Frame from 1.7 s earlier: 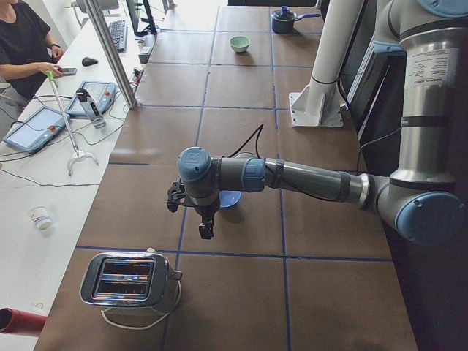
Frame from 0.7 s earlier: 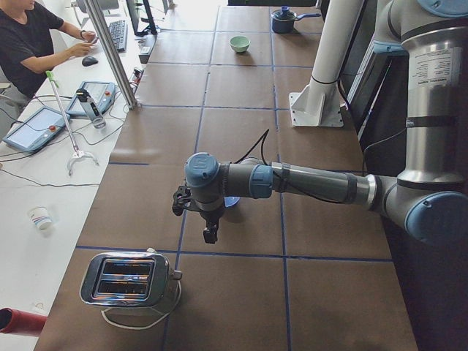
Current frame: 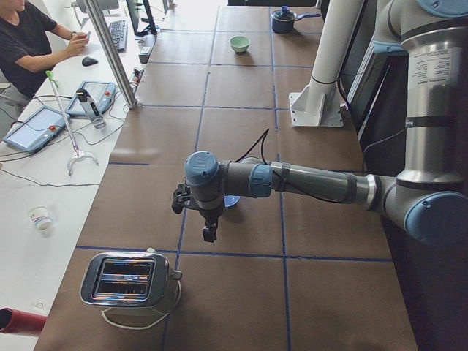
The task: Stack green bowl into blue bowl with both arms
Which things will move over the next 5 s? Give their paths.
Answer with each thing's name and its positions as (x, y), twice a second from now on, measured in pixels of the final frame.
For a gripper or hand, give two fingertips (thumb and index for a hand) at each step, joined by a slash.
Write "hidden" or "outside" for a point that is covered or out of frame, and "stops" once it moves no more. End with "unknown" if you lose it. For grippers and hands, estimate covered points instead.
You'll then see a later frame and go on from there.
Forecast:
blue bowl: (227, 197) (227, 197) (227, 197) (227, 197) hidden hidden hidden hidden (229, 109) (232, 106) (235, 104)
hand on the left: (80, 36)/(88, 39) (77, 39)/(86, 42) (76, 40)/(85, 43) (76, 40)/(85, 44) (77, 41)/(85, 45) (77, 41)/(86, 45) (78, 41)/(86, 46) stops
hand on the right: (82, 37)/(88, 36) (72, 43)/(79, 41) (69, 45)/(76, 43) (72, 42)/(78, 40) (74, 39)/(79, 37) (76, 36)/(80, 33) (74, 39)/(80, 36) (72, 43)/(79, 41) (70, 48)/(78, 45) stops
robot's left gripper: (214, 238)/(220, 213) (214, 236)/(220, 211) (212, 235)/(219, 211) (208, 235)/(212, 212) (216, 219)/(219, 198) (225, 220)/(227, 202) (220, 202)/(220, 201) (217, 149)/(217, 148) (231, 118)/(231, 117) (235, 112)/(235, 112) (236, 111)/(236, 111)
robot's right gripper: (247, 3)/outside (246, 8)/(245, 3) (242, 16)/(242, 11) stops

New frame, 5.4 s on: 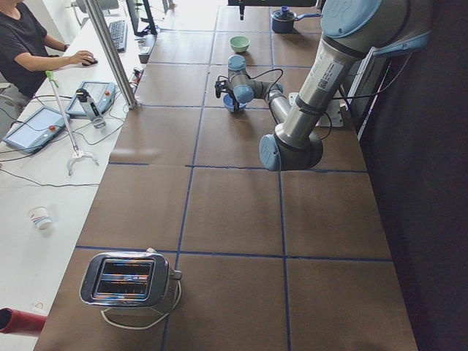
green bowl: (240, 44) (240, 44) (240, 44) (240, 44) (239, 45) (237, 53) (233, 70) hidden hidden hidden hidden
robot's left gripper: (236, 113)/(236, 108) (231, 113)/(231, 98) (227, 115)/(227, 101) (227, 118)/(227, 103) (228, 119)/(228, 104) (226, 122)/(226, 107) (221, 133)/(224, 117) (220, 137)/(223, 120) stops
robot's right gripper: (242, 18)/(243, 13) (243, 21)/(243, 16) (241, 29)/(241, 25) (239, 38)/(240, 33) (240, 42)/(240, 39) (237, 45)/(237, 45) (234, 67)/(234, 67) (235, 82)/(235, 82) (236, 89)/(237, 89) stops

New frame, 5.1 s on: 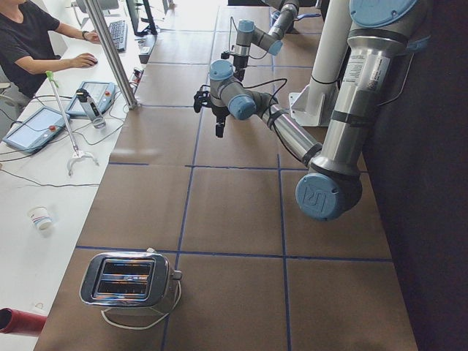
hand on the right: (94, 41)/(101, 41) (94, 41)/(101, 41) (94, 41)/(101, 41) (94, 41)/(101, 41) (94, 41)/(101, 41) (94, 41)/(101, 41) (94, 41)/(101, 41) (93, 40)/(100, 40) (91, 39)/(99, 37) (54, 19)/(54, 17) (35, 10)/(30, 8)
robot's left gripper: (221, 137)/(223, 120) (217, 151)/(223, 135) (201, 188)/(213, 171) (189, 230)/(203, 210) (195, 245)/(207, 220) (200, 239)/(209, 214) (200, 238)/(209, 213) (202, 241)/(211, 216) (204, 248)/(211, 223) stops
robot's right gripper: (234, 89)/(238, 87) (226, 55)/(231, 53) (233, 27)/(234, 23) (238, 11)/(236, 6) (240, 2)/outside stops

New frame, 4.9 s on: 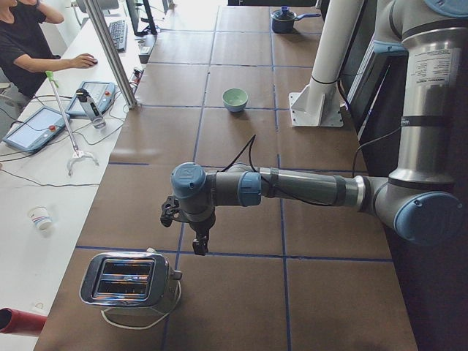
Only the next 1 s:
hand on the right: (28, 5)/(22, 2) (52, 23)/(52, 22) (75, 42)/(81, 42)

